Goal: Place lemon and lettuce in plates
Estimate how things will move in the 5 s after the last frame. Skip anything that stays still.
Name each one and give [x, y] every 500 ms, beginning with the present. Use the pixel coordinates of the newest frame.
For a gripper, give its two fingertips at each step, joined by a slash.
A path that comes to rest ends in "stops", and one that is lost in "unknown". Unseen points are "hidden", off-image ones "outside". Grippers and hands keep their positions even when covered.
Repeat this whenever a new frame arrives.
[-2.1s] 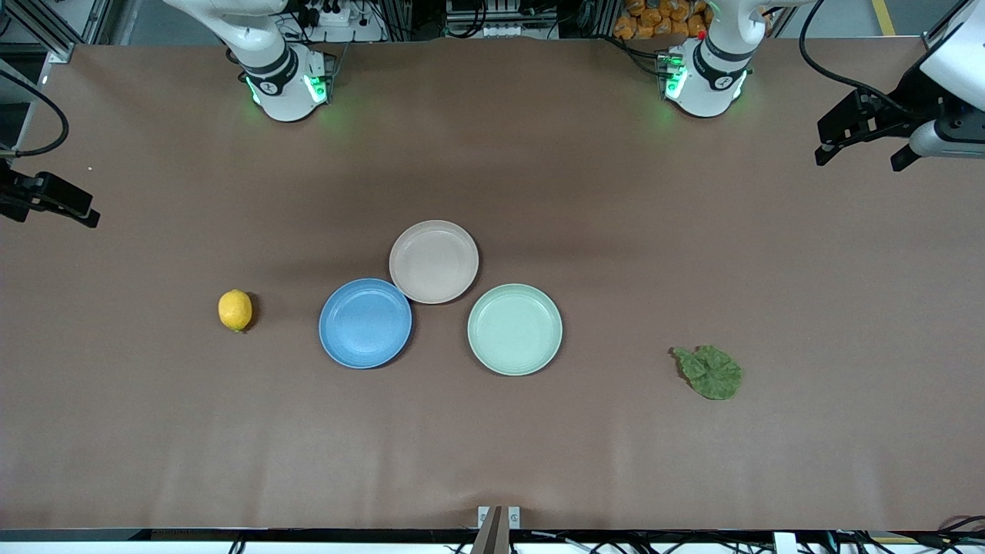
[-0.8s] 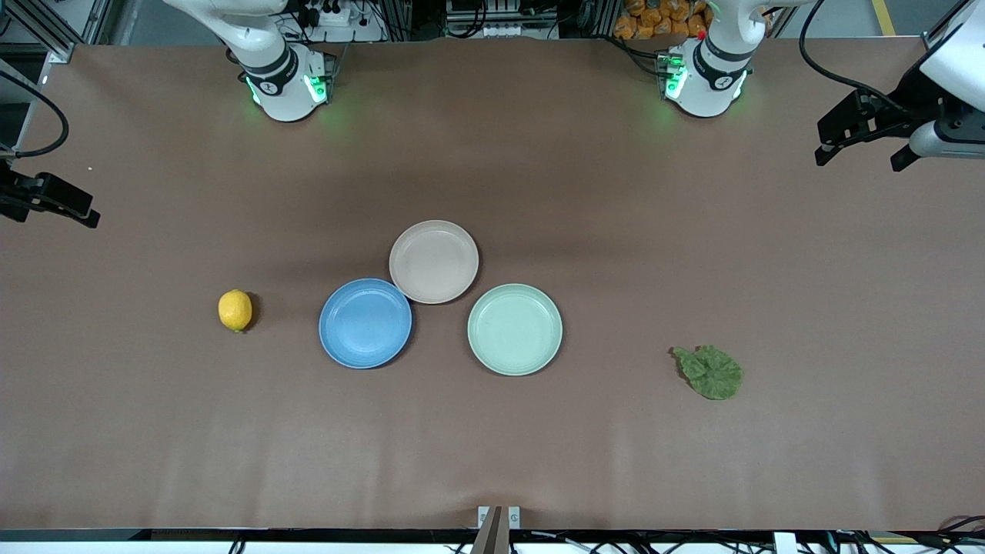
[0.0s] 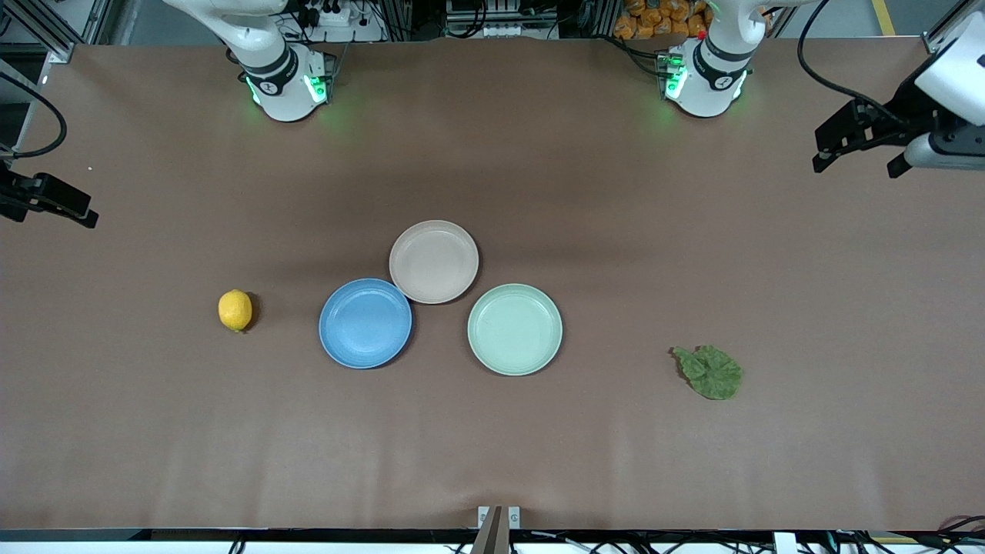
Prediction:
robot's left gripper: [817, 170]/[885, 174] [806, 204]/[873, 209] [782, 232]/[845, 238] [749, 256]/[808, 263] [721, 291]/[777, 299] [703, 316]/[754, 320] [689, 331]/[738, 335] [685, 338]/[730, 342] [680, 341]/[723, 348] [675, 345]/[716, 353] [674, 351]/[715, 360]
robot's right gripper: [28, 217]/[93, 222] [30, 217]/[95, 223] [64, 241]/[124, 245] [67, 241]/[126, 246] [87, 252]/[142, 256] [137, 280]/[186, 283] [173, 292]/[217, 293] [184, 306]/[226, 305] [198, 311]/[239, 309] [208, 313]/[247, 311] [212, 314]/[251, 313]

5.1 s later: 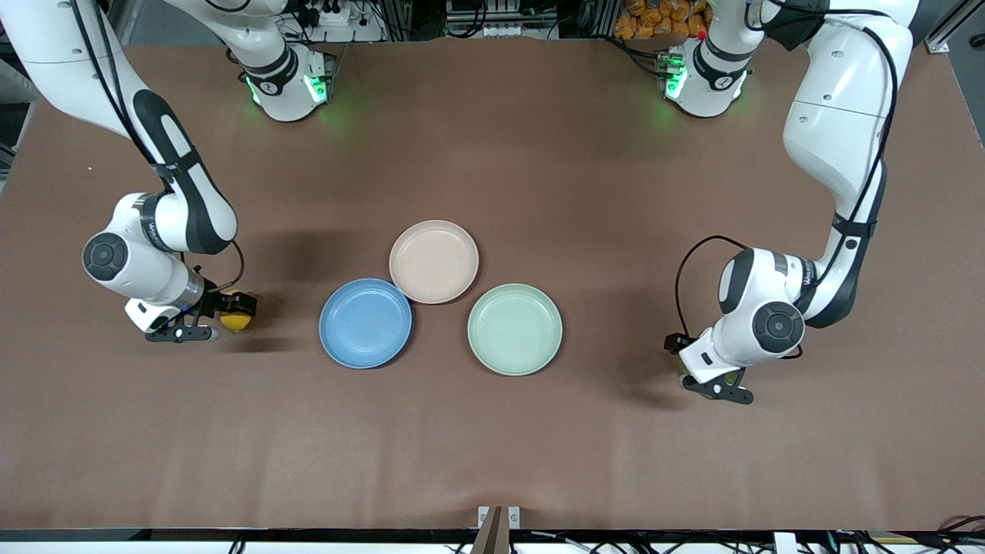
yellow lemon: [236, 311] [236, 311] [236, 311] [231, 311] [230, 313] [251, 317] [287, 319] [322, 321] [342, 325] [351, 326] [352, 326]
robot's left gripper: [674, 351]/[715, 361] [670, 351]/[711, 361] [676, 354]/[703, 361] [688, 360]/[688, 361] [689, 367]/[690, 368] [674, 356]/[675, 356] [665, 340]/[666, 340] [656, 322]/[657, 322] [643, 315]/[644, 315] [613, 302]/[614, 301] [595, 292]/[596, 292]
robot's right gripper: [213, 314]/[252, 312] [223, 314]/[248, 313] [223, 314]/[248, 313] [221, 314]/[246, 313] [215, 315]/[241, 314] [236, 321]/[263, 320] [277, 321]/[303, 322] [308, 321]/[334, 323] [328, 326]/[354, 328] [340, 327]/[366, 328] [331, 330]/[370, 332]

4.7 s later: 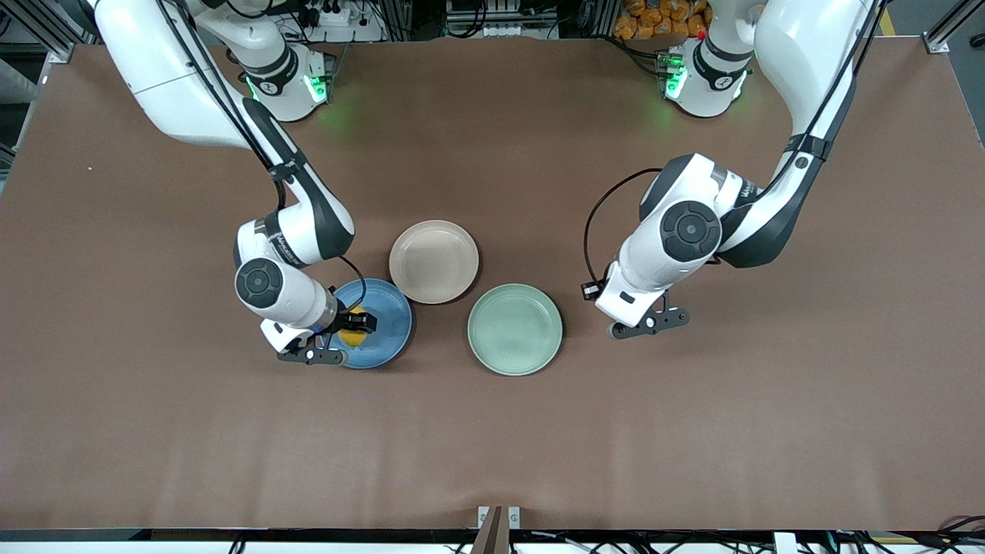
green lettuce leaf: hidden hidden hidden hidden hidden hidden [469, 237] [451, 240] [432, 242] [430, 253] [432, 255]
robot's left gripper: [604, 297]/[605, 297] [583, 285]/[583, 285] [573, 286]/[574, 285] [553, 278]/[554, 278] [525, 261]/[526, 261] [491, 243]/[492, 242] [454, 224]/[455, 224] [430, 235]/[431, 235] [418, 232]/[419, 232] [399, 229]/[423, 230] [422, 262]/[462, 258]
robot's right gripper: [336, 327]/[368, 328] [325, 333]/[365, 335] [307, 333]/[349, 337] [271, 311]/[313, 319] [251, 296]/[292, 306] [229, 283]/[270, 295] [207, 276]/[248, 291] [185, 260]/[228, 277] [179, 236]/[224, 253] [180, 220]/[227, 235] [168, 211]/[216, 227]

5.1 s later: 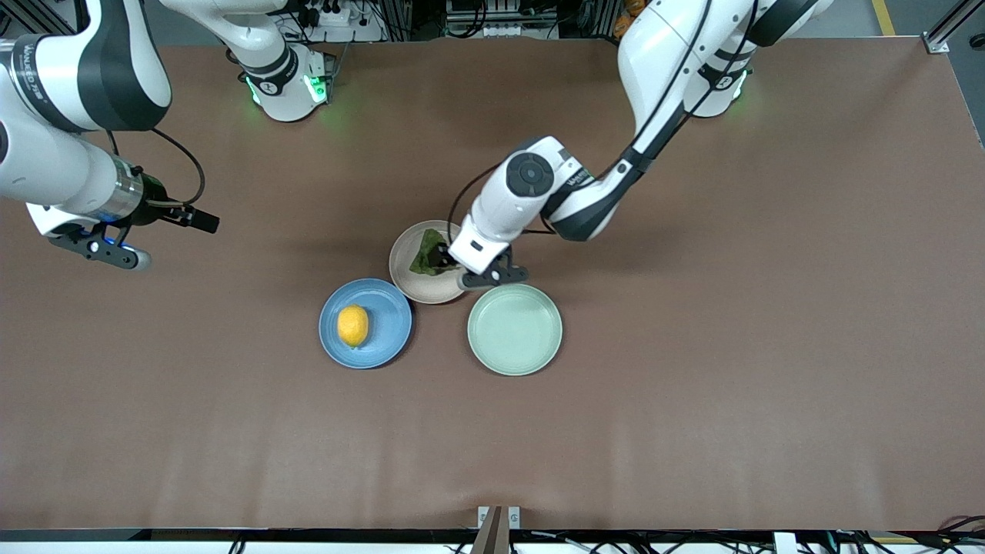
robot's left gripper: [436, 269]/[476, 265] [488, 280]/[530, 272] [572, 307]/[614, 291] [645, 340]/[684, 316] [686, 328]/[722, 301] [680, 295]/[720, 273] [716, 286]/[762, 271] [736, 266]/[791, 261] [773, 239]/[834, 237] [784, 224]/[849, 222] [791, 209]/[857, 206]
robot's right gripper: [166, 209]/[214, 225] [162, 212]/[210, 228] [135, 220]/[185, 236] [125, 219]/[175, 235] [125, 219]/[175, 235] [125, 219]/[175, 235] [68, 239]/[130, 243] [28, 249]/[97, 245] [33, 245]/[101, 241] [46, 231]/[112, 226] [25, 231]/[95, 228]

